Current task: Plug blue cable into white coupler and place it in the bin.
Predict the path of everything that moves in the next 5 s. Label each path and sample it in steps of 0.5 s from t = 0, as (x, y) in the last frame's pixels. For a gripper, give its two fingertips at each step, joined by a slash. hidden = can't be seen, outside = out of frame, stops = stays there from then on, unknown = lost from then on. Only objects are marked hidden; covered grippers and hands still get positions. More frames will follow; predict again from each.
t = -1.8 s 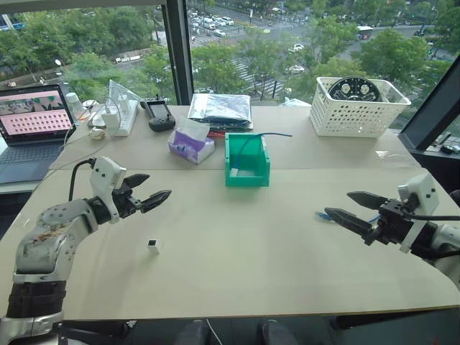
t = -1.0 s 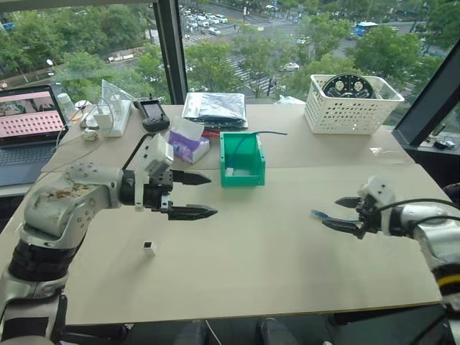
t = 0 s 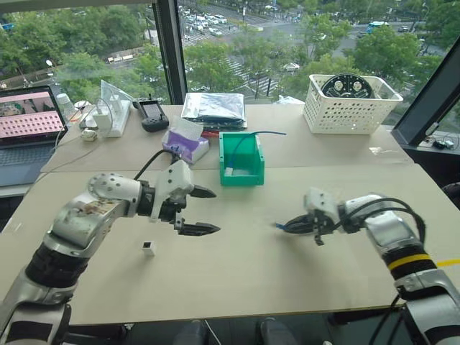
blue network cable: (312, 221) (298, 222) (283, 223) (281, 222) (290, 219) (299, 217) (303, 216) (304, 214) (317, 201) (314, 177) (300, 168)
left gripper: (216, 196)/(221, 229) (226, 208)/(231, 238) (236, 220)/(241, 248) (245, 226)/(250, 250) (258, 227)/(262, 243) (271, 229)/(274, 236) (277, 229)/(279, 234) (277, 229)/(280, 233) (270, 219)/(281, 235) (222, 161)/(245, 183) (149, 167)/(180, 175)
right gripper: (285, 225)/(283, 229) (289, 217)/(283, 230) (294, 209)/(284, 231) (298, 208)/(287, 230) (291, 211)/(287, 227) (284, 215)/(287, 225) (279, 217)/(284, 225) (279, 218)/(283, 224) (294, 207)/(296, 212) (293, 182)/(296, 187) (281, 175)/(284, 180)

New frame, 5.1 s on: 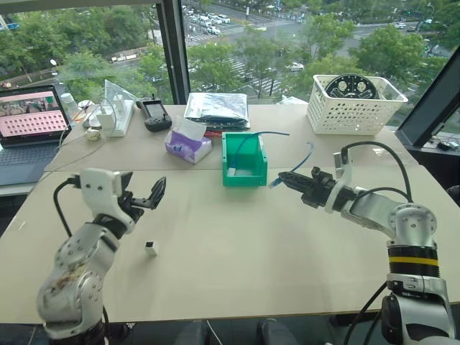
blue network cable: (298, 167) (287, 170) (294, 170) (300, 172) (309, 176) (306, 185) (303, 190) (299, 192) (298, 191) (296, 185) (292, 183)
white cable coupler: (151, 248) (151, 248) (151, 248) (149, 240) (209, 205) (245, 214) (264, 218) (267, 219) stops
left gripper: (133, 172)/(165, 177) (134, 232)/(165, 234) (145, 241)/(172, 244) (151, 236)/(160, 237) (212, 204)/(218, 210) (247, 214)/(252, 221) (265, 220)/(269, 227) (268, 221)/(271, 228) stops
right gripper: (278, 174)/(281, 179) (270, 178)/(273, 183) (276, 178)/(279, 183) (282, 179)/(285, 184) (287, 185)/(289, 189) (282, 194)/(284, 200) (279, 201)/(280, 207) (276, 203)/(278, 209) (276, 204)/(278, 210) (275, 202)/(277, 208) (271, 202)/(273, 208)

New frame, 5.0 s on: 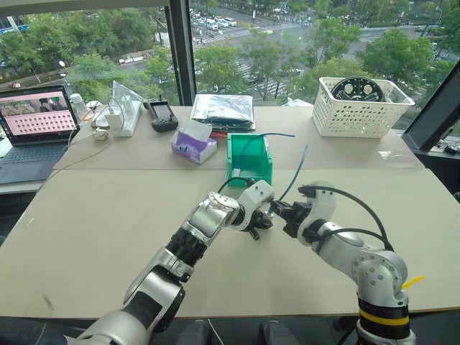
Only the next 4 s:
blue network cable: (292, 183) (290, 182) (284, 183) (278, 185) (273, 188) (293, 194) (302, 156) (271, 123) (249, 129)
white cable coupler: (267, 216) (265, 218) (262, 220) (260, 223) (257, 225) (270, 223) (271, 186) (253, 166) (242, 171)
left gripper: (269, 218)/(273, 225) (267, 220)/(271, 227) (264, 221)/(268, 228) (261, 224)/(266, 231) (257, 227)/(261, 233) (250, 221)/(262, 235) (232, 200)/(251, 218) (212, 184)/(234, 201) (203, 178)/(226, 192)
right gripper: (271, 202)/(273, 208) (269, 204)/(272, 210) (265, 206)/(269, 211) (263, 209)/(266, 215) (259, 211)/(262, 217) (278, 211)/(281, 216) (283, 172)/(286, 177) (257, 140)/(258, 145) (239, 137)/(241, 141)

